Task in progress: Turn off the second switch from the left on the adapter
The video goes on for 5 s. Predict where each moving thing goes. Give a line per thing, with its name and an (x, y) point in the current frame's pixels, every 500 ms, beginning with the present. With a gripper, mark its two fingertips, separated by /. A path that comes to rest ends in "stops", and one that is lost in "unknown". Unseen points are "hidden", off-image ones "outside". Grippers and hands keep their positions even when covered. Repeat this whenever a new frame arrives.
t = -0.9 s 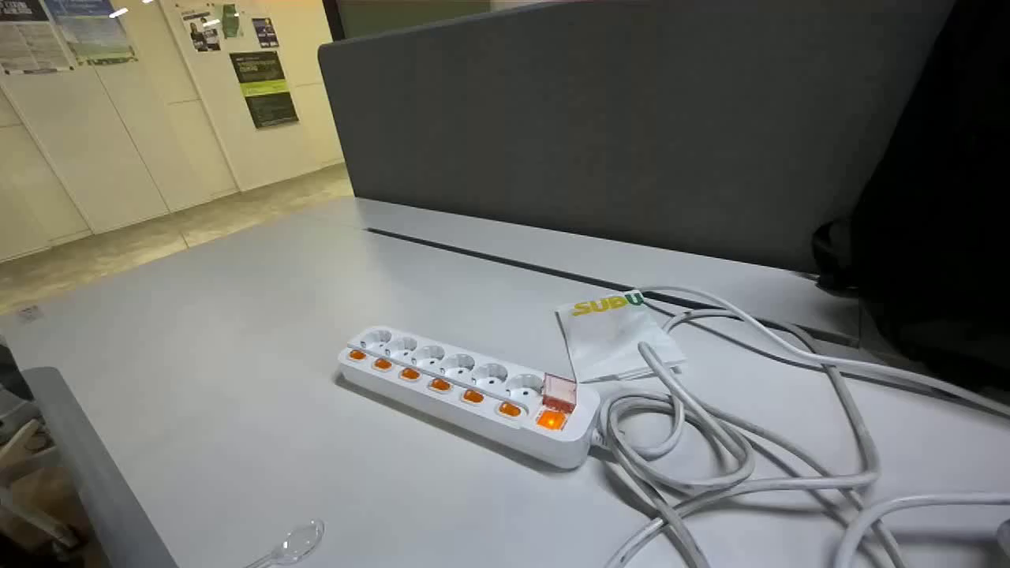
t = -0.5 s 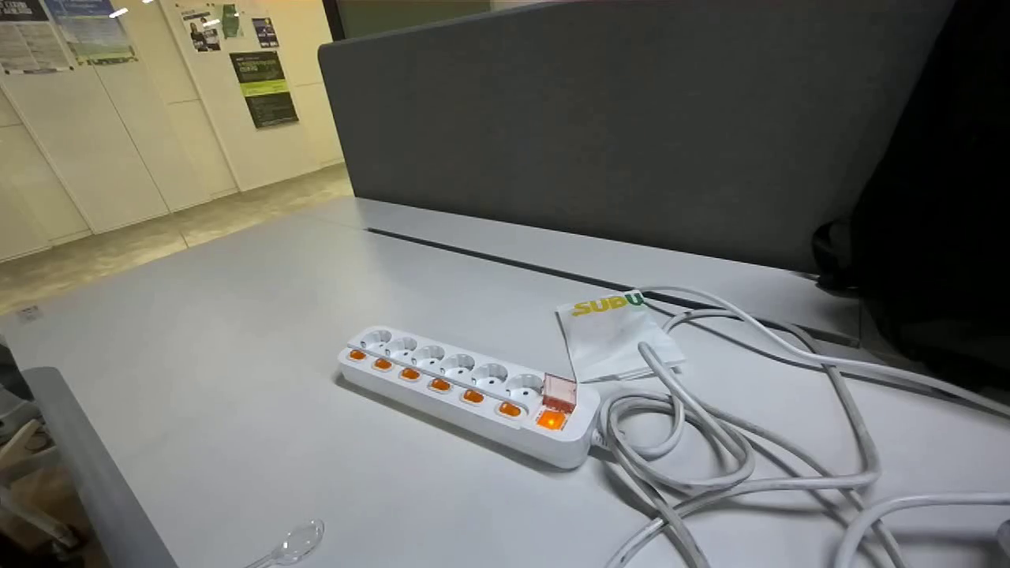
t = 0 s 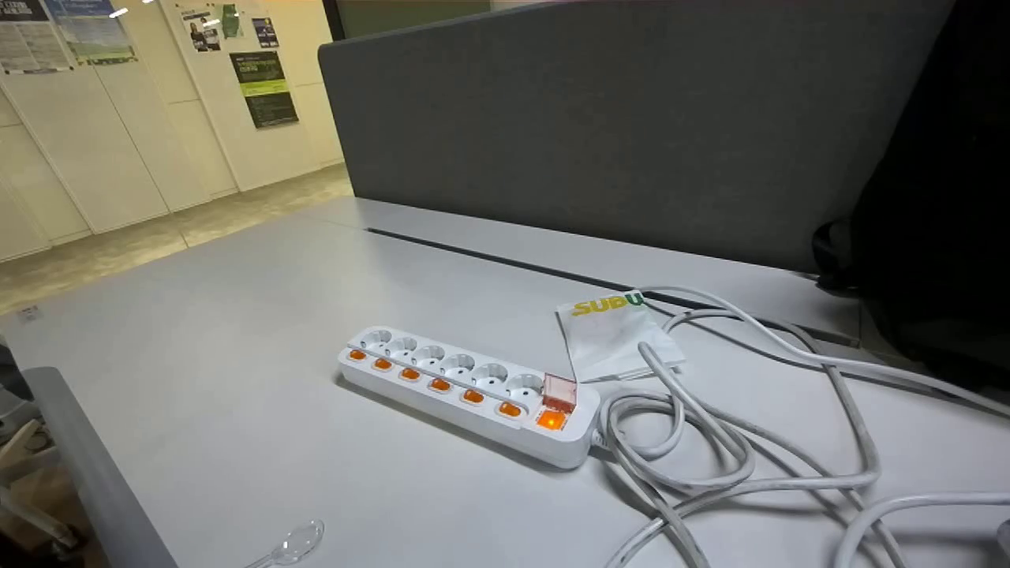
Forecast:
black robot gripper: outside outside outside (294, 204)/(282, 220) (328, 236)/(320, 245) (364, 268)/(359, 270) (362, 318)/(357, 318) (353, 336)/(348, 335) (366, 341)/(361, 340) (370, 352)/(366, 351) (372, 359)/(367, 357)

